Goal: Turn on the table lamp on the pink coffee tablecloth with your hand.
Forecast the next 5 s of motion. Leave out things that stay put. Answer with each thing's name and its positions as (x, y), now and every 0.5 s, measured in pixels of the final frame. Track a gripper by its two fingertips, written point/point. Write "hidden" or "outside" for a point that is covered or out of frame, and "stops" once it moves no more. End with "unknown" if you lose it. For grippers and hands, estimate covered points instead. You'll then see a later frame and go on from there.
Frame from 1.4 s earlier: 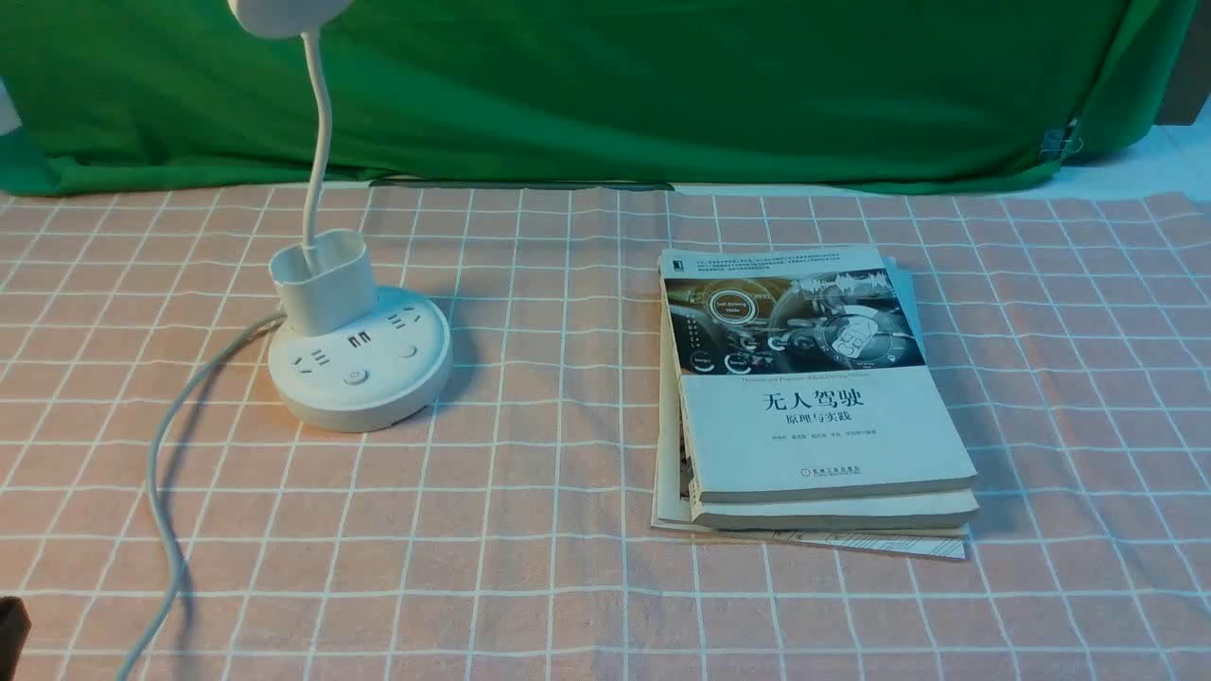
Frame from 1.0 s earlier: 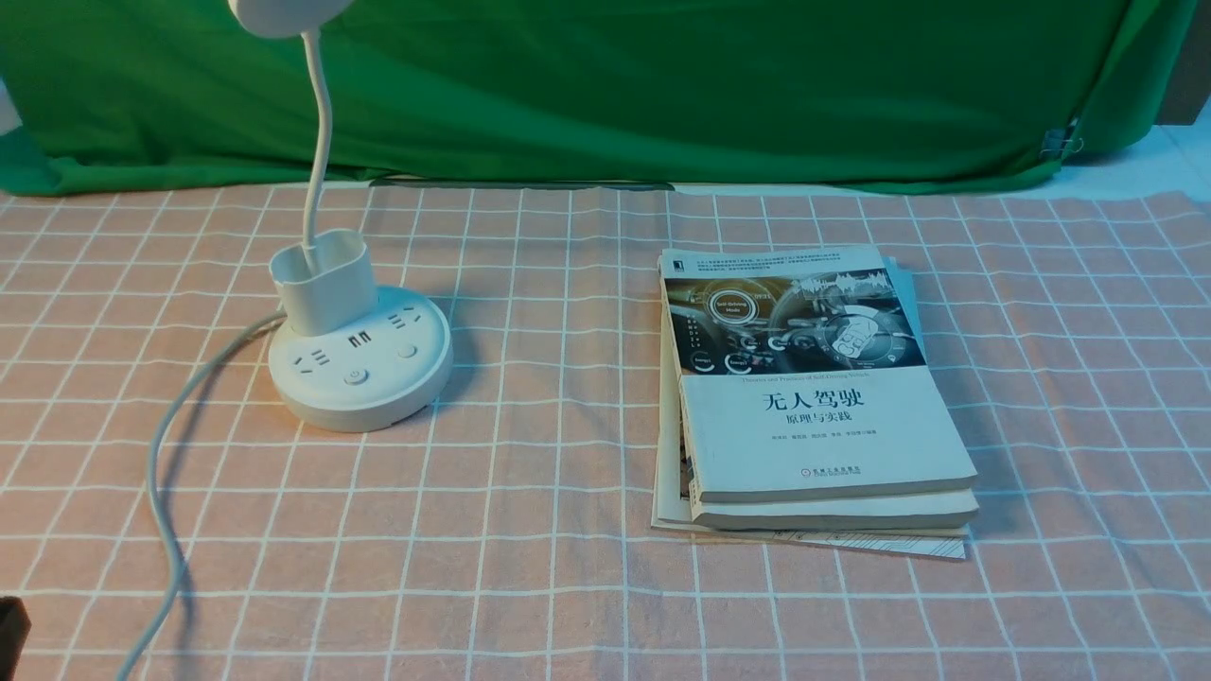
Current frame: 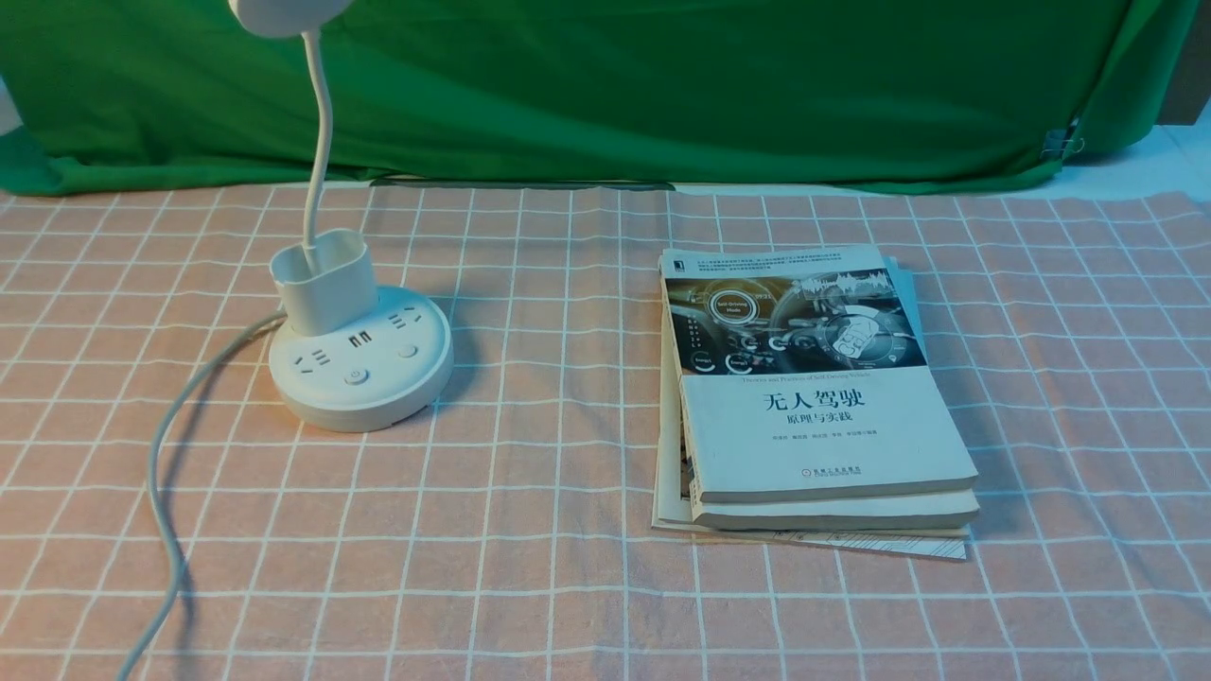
black robot gripper: outside outside (30, 414)/(40, 420) (196, 381)/(197, 387) (403, 340)/(394, 346) (420, 342)/(411, 348) (424, 342)/(414, 348) (471, 409)/(460, 416) (418, 320)/(420, 341) (284, 445)/(299, 459) (84, 503)/(104, 516)

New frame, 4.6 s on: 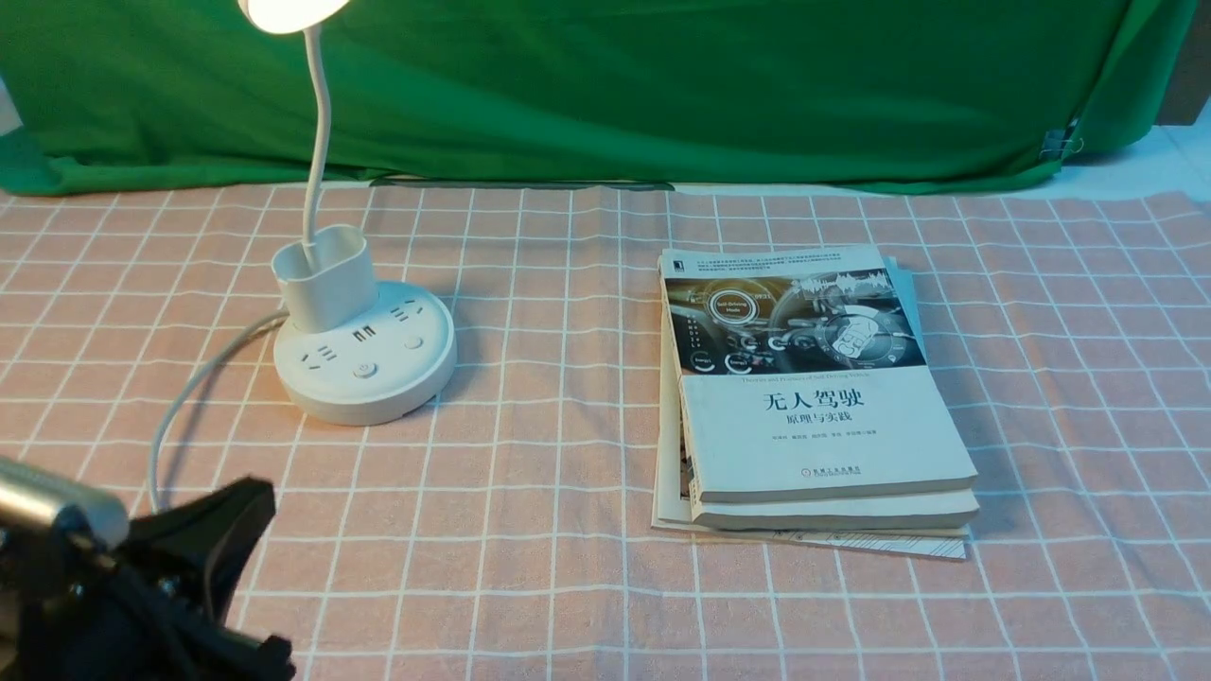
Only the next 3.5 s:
black robot gripper: (254, 481)/(271, 492) (42, 509)/(62, 522) (32, 588)/(51, 602) (19, 594)/(36, 605) (27, 600)/(43, 609) stops

